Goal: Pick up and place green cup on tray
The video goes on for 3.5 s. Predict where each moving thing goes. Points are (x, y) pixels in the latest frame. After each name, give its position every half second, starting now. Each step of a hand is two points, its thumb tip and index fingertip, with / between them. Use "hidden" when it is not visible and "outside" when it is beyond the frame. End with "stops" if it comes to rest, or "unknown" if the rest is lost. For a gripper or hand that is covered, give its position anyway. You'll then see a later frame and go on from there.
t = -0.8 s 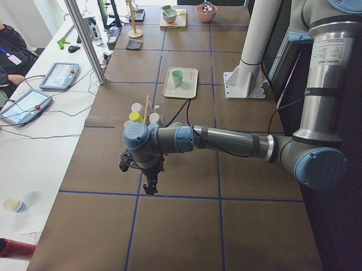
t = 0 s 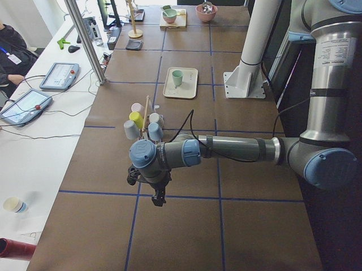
human hand on the left: outside outside (1, 18)/(1, 14) (3, 16)/(4, 11) (5, 13)/(7, 7) (8, 10)/(10, 4) (7, 9)/(8, 4) (5, 10)/(3, 5)

